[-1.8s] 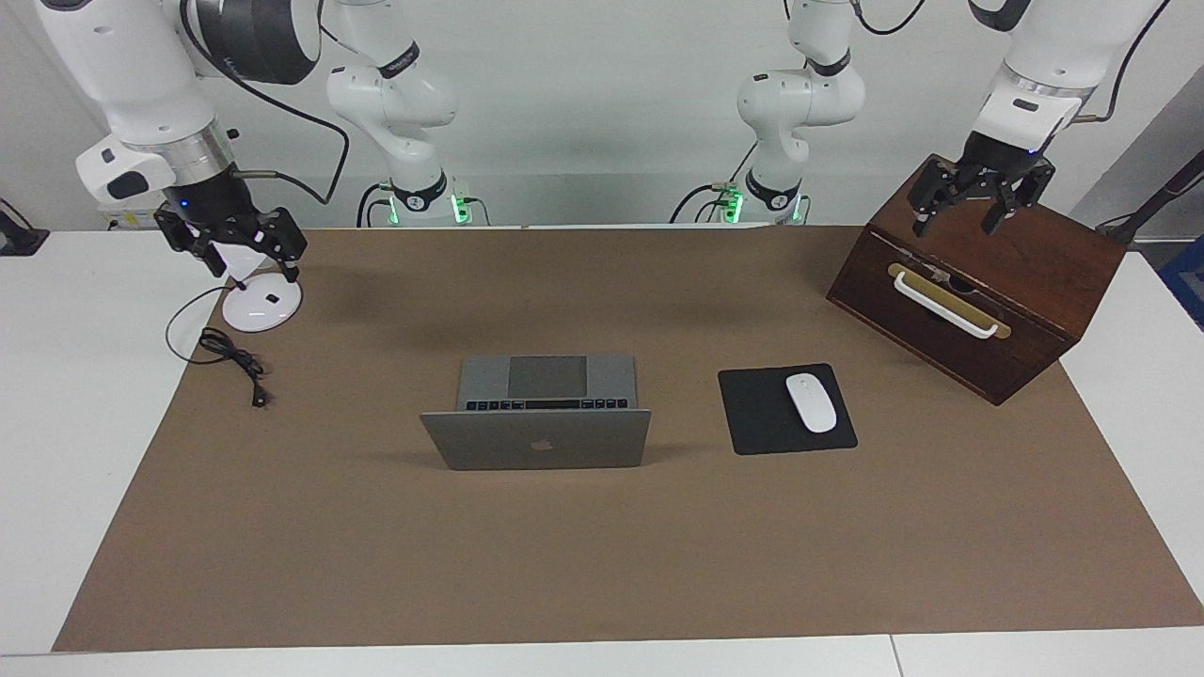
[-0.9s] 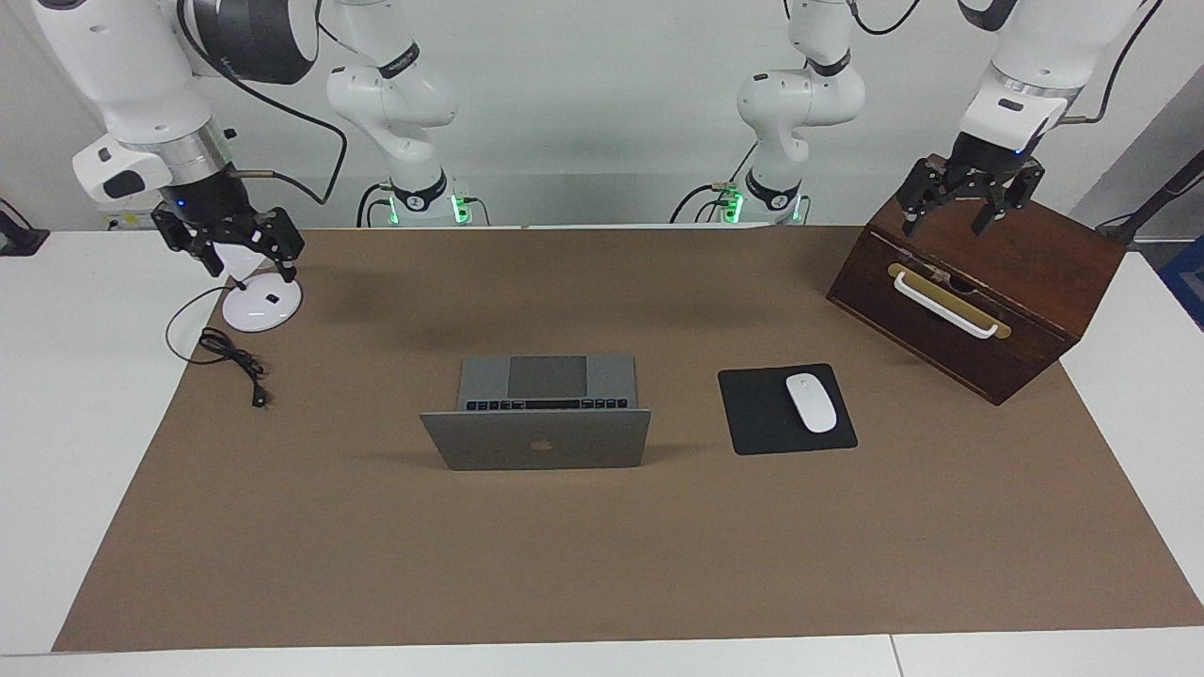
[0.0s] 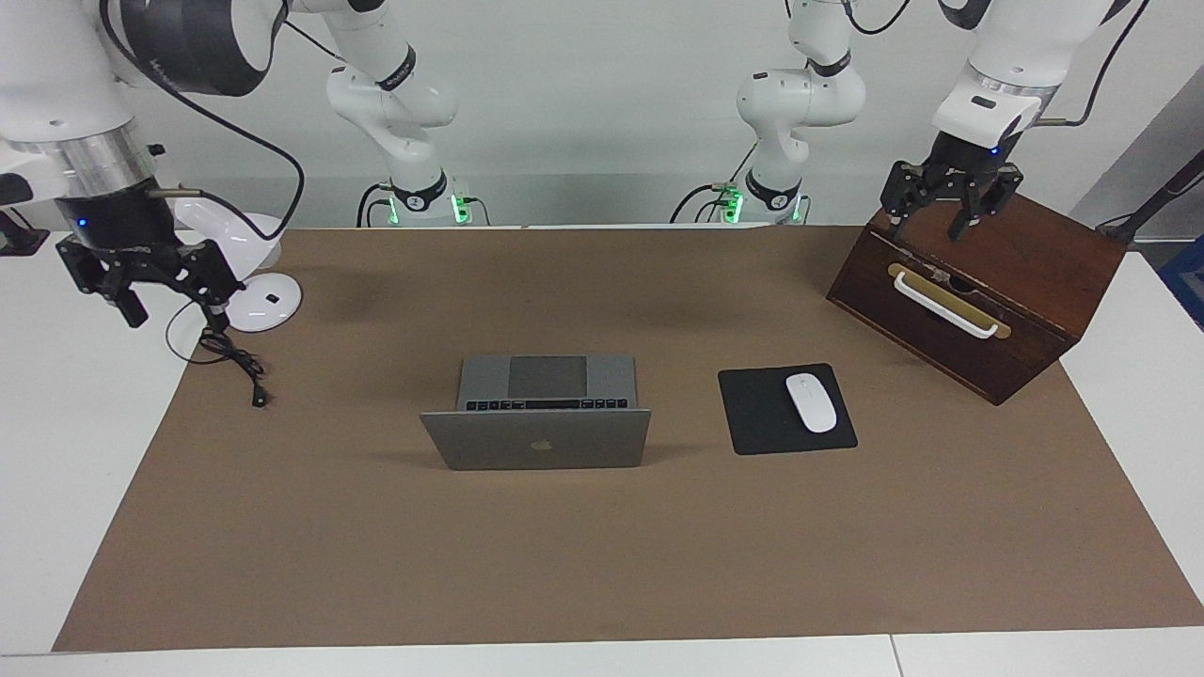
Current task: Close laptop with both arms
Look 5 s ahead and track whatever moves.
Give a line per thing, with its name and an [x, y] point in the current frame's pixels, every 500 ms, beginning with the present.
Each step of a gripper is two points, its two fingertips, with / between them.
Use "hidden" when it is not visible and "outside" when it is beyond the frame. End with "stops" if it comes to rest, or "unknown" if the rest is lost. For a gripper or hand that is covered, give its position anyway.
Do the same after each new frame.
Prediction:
robot's left gripper: [898, 234]/[954, 234] [932, 245]/[932, 245] [911, 271]/[911, 271] [813, 305]/[814, 305] [737, 335]/[737, 335] [668, 367]/[669, 367] [655, 375]/[656, 375] [631, 394]/[632, 394] [621, 389]/[621, 390] [620, 381]/[620, 382] [622, 376]/[622, 377]
robot's right gripper: [140, 328]/[216, 334] [173, 418]/[236, 418] [323, 449]/[329, 449] [408, 450]/[409, 450] [462, 443]/[463, 443] [458, 455]/[458, 455] [461, 457]/[462, 457] [462, 458]/[462, 458] [465, 457]/[465, 457] [475, 448]/[475, 448] [483, 431]/[483, 432]

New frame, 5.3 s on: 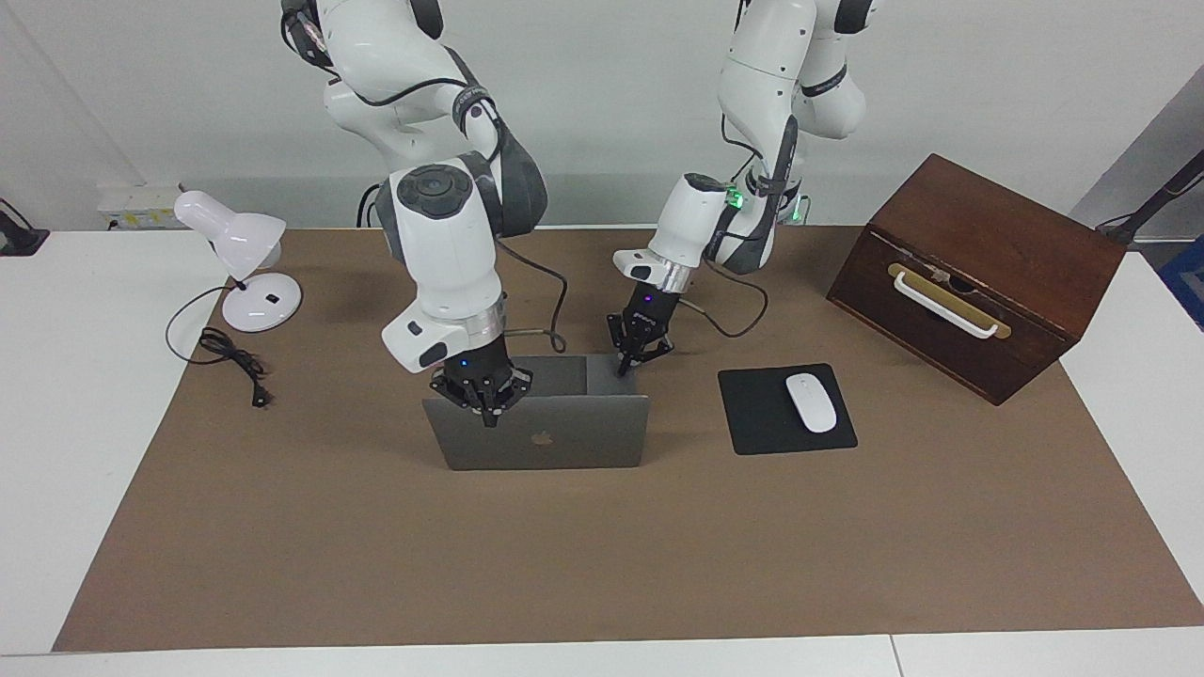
robot's right gripper: [490, 423]/[491, 423] [509, 402]/[509, 402] [513, 391]/[514, 391] [515, 392]/[515, 392] [519, 386]/[519, 386] [521, 378]/[522, 379] [524, 371]/[525, 371] [527, 365]/[528, 365] [525, 361]/[526, 361] [521, 363]/[522, 363] [508, 391]/[508, 391]

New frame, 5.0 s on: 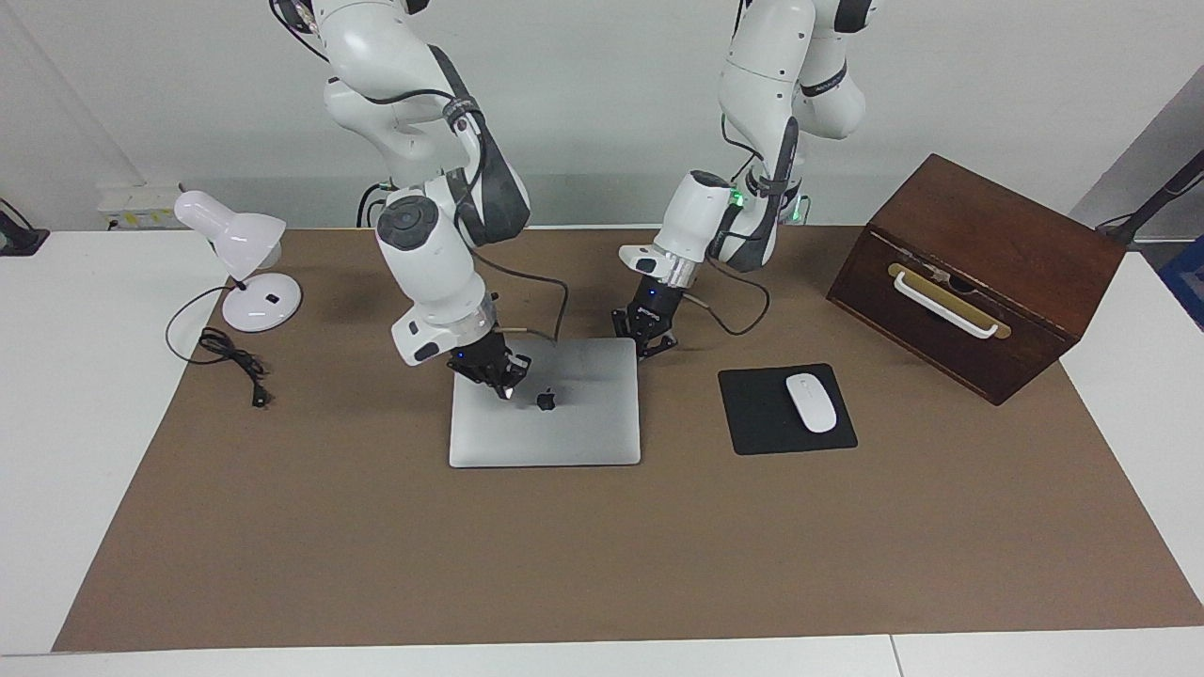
robot's left gripper: [625, 372]/[625, 372] [625, 372]/[625, 372] [632, 370]/[632, 370] [666, 339]/[666, 339] [701, 329]/[704, 330] [762, 315]/[812, 329] [865, 296]/[926, 303] [911, 245]/[975, 249] [924, 241]/[987, 241] [920, 252]/[982, 251] [924, 256]/[987, 255]
robot's right gripper: [505, 396]/[506, 396] [422, 450]/[424, 451] [336, 453]/[374, 449] [247, 412]/[318, 409] [210, 350]/[283, 349] [241, 286]/[310, 289] [238, 262]/[308, 266] stops

